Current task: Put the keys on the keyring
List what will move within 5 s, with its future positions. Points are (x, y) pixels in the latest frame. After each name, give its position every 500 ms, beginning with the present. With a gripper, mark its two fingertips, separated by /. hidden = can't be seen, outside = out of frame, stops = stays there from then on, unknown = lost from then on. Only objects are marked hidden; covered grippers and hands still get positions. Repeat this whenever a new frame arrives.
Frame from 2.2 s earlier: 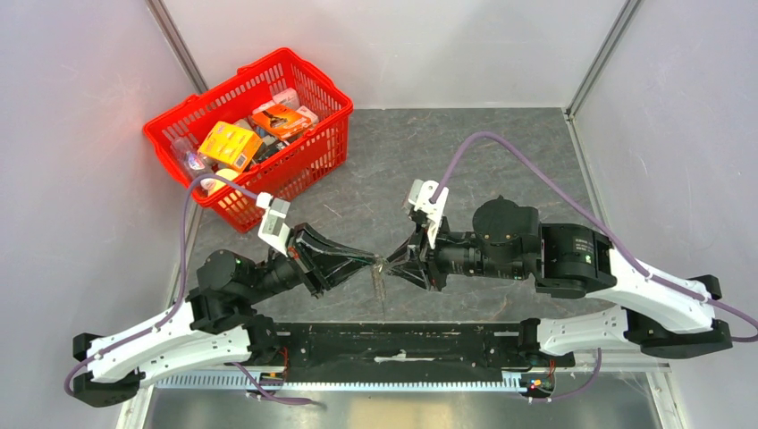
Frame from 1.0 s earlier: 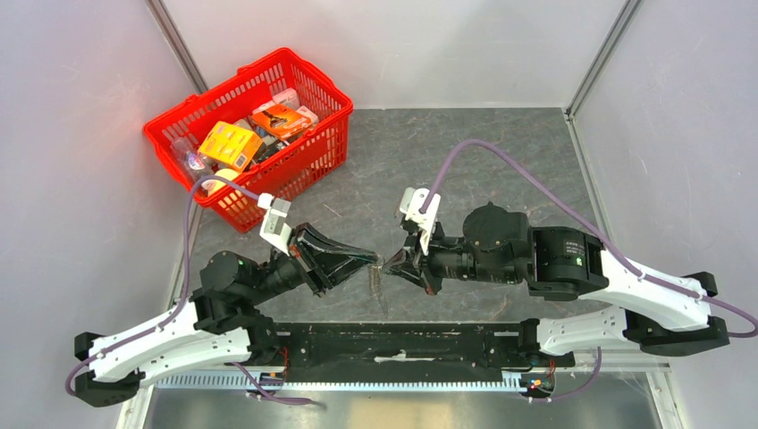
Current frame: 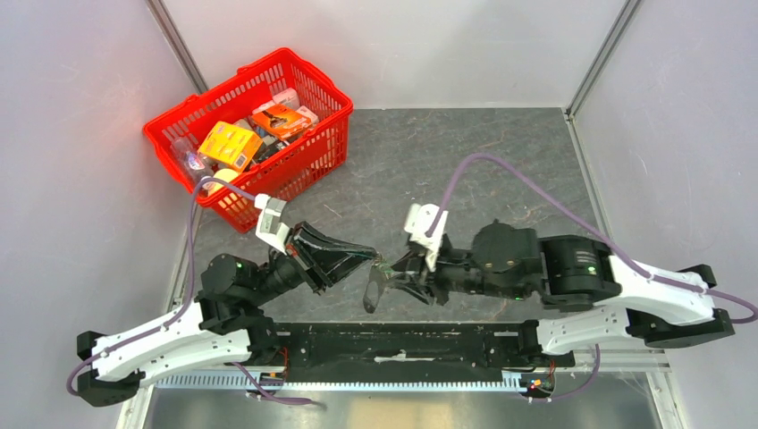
metal keyring plate with rings: (375, 287) (361, 285) (358, 283) (368, 284) (360, 283) (359, 280) (362, 279) (366, 279) (377, 276) (383, 293) (383, 321)
green-headed key: (386, 273) (370, 271) (370, 273) (371, 269) (368, 270) (365, 264) hidden hidden hidden hidden hidden
robot's left gripper: (377, 250)/(377, 250) (371, 252)/(371, 252) (366, 250)/(366, 250) (362, 247)/(362, 247) (361, 243)/(361, 243) (358, 241)/(358, 241) (360, 241)/(360, 241) (359, 242)/(359, 242) (369, 258)/(366, 263) (370, 273)/(368, 279) (384, 295)/(380, 302)
robot's right gripper: (388, 279)/(392, 267) (407, 268)/(410, 258) (383, 269)/(387, 261) (377, 260)/(381, 256) (362, 261)/(368, 255) (360, 258)/(365, 253) (356, 253)/(358, 251) (358, 252)/(358, 252) (374, 265)/(374, 265) (389, 295)/(389, 295) (380, 322)/(380, 322)

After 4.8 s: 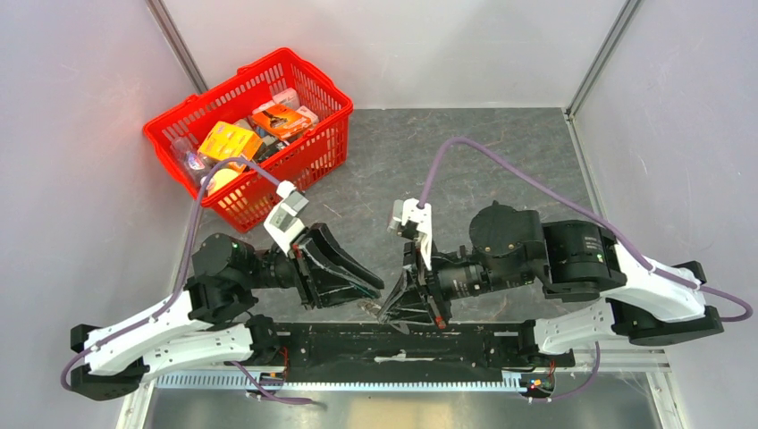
metal keyring plate with rings: (384, 316) (383, 329) (379, 336) (378, 335) (377, 334) (380, 334) (375, 338) (386, 325) (386, 316) (383, 312) (381, 308)
green-headed key: hidden hidden hidden hidden hidden hidden (379, 328) (385, 318) (387, 307) stops
robot's left gripper: (384, 286)/(382, 292) (373, 305)/(369, 312) (380, 310)/(377, 316) (380, 314)/(378, 318) (379, 316)/(379, 316) (381, 316)/(381, 316) (383, 311)/(383, 311) (383, 303)/(383, 303) (383, 289)/(383, 289) (381, 282)/(381, 282) (383, 279)/(383, 279)
robot's right gripper: (380, 315)/(380, 315) (385, 328)/(385, 328) (380, 329)/(380, 329) (377, 323)/(377, 323) (378, 321)/(378, 321) (381, 320)/(381, 320) (390, 319)/(392, 297) (408, 300)/(411, 282) (394, 300)/(396, 283) (391, 296)/(393, 284) (388, 291)/(388, 291)

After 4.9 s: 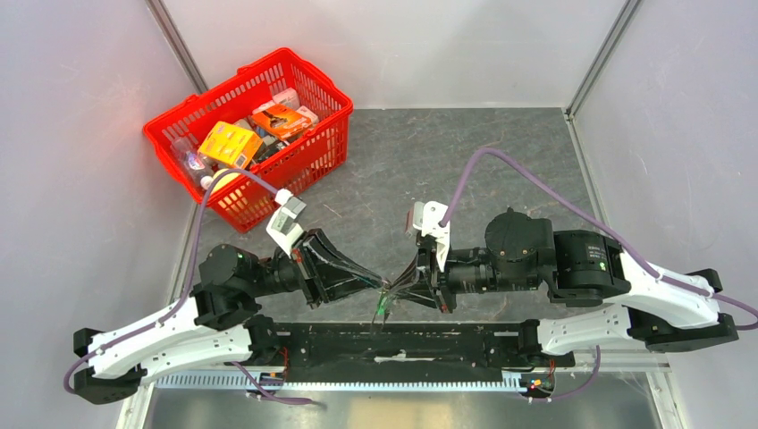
metal keyring plate with rings: (381, 309) (376, 302) (369, 298) (363, 302) (372, 302) (387, 303) (392, 317) (383, 324) (379, 327) (377, 333) (378, 334)
green-headed key: (383, 306) (379, 293) (372, 288) hidden hidden hidden (399, 311) (398, 309) stops
robot's left gripper: (383, 280)/(383, 280) (378, 270)/(378, 270) (377, 259)/(377, 259) (370, 250)/(370, 250) (375, 254)/(375, 255) (375, 264)/(373, 273) (392, 282)/(385, 298) (394, 293)/(380, 317) (393, 301)/(383, 316) (392, 307)/(387, 314) (389, 310)/(389, 310)
robot's right gripper: (388, 291)/(388, 291) (386, 287)/(386, 287) (379, 283)/(379, 283) (376, 282)/(376, 282) (382, 272)/(382, 272) (402, 282)/(402, 282) (405, 300)/(405, 300) (401, 305)/(401, 305) (399, 303)/(399, 303) stops

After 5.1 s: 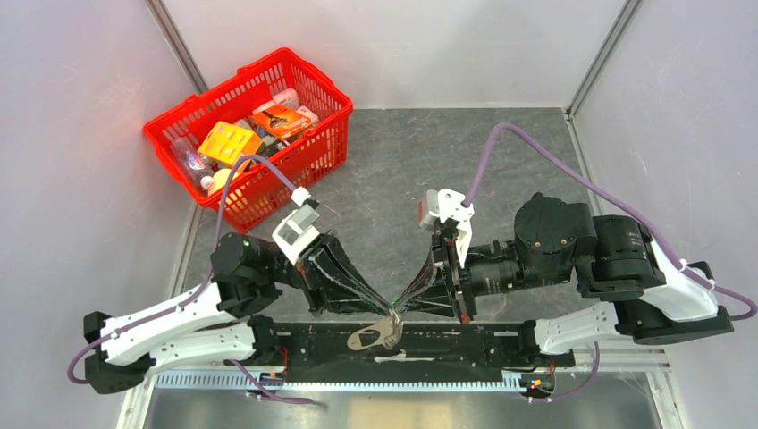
metal keyring plate with rings: (375, 333) (372, 331) (378, 320) (384, 310) (409, 293) (426, 264) (430, 239) (406, 238) (398, 244) (395, 252) (396, 252)
green-headed key: (394, 305) (391, 298) (402, 296) (404, 296) (419, 284) (437, 249) hidden hidden hidden hidden hidden
robot's left gripper: (388, 310)/(388, 310) (385, 302)/(385, 302) (387, 291)/(387, 291) (397, 276)/(397, 276) (413, 259)/(413, 259) (431, 227)/(431, 227) (428, 208)/(428, 208) (404, 217)/(404, 217) (396, 221)/(396, 221) (395, 228)/(395, 228) (396, 229)/(396, 229)
robot's right gripper: (395, 303)/(395, 303) (398, 304)/(398, 304) (401, 305)/(401, 305) (392, 315)/(392, 301) (444, 304)/(444, 275) (455, 289)/(461, 262) (433, 291)/(450, 271) (428, 278)/(453, 260) (422, 273)/(445, 248) (408, 280)/(428, 251) (395, 275)/(416, 247)

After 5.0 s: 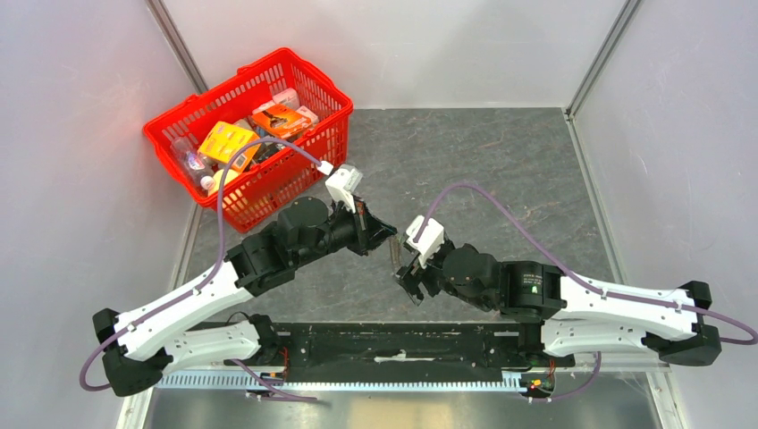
metal keyring plate with rings: (396, 252) (391, 254) (393, 256) (398, 252) (398, 230) (389, 223) (392, 228) (395, 237) (399, 238) (405, 239) (405, 239)
robot's left gripper: (396, 229)/(396, 229) (396, 231)/(396, 231) (397, 233)/(397, 233) (383, 226)/(393, 230) (367, 225)/(379, 229) (359, 234)/(371, 239) (360, 238)/(372, 243) (361, 239)/(373, 244) (358, 240)/(370, 245) (356, 238)/(367, 243) (347, 236)/(368, 245)
robot's right gripper: (395, 275)/(416, 248) (396, 267)/(410, 251) (401, 254)/(401, 254) (400, 247)/(400, 247) (403, 226)/(403, 226) (391, 221)/(391, 221) (397, 226)/(397, 226) (396, 225)/(405, 237) (404, 227)/(418, 240) (423, 236)/(443, 246) (439, 224)/(465, 229)

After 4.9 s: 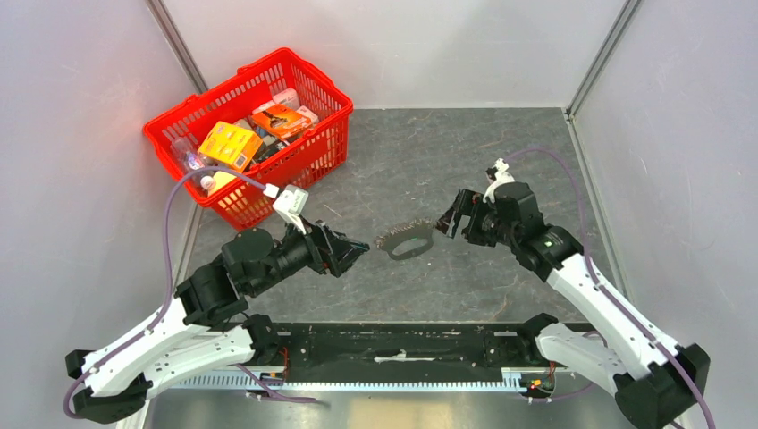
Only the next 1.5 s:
robot's right gripper: (435, 225)/(462, 231) (451, 217)/(481, 217) (457, 217)/(488, 217) (460, 212)/(492, 211)

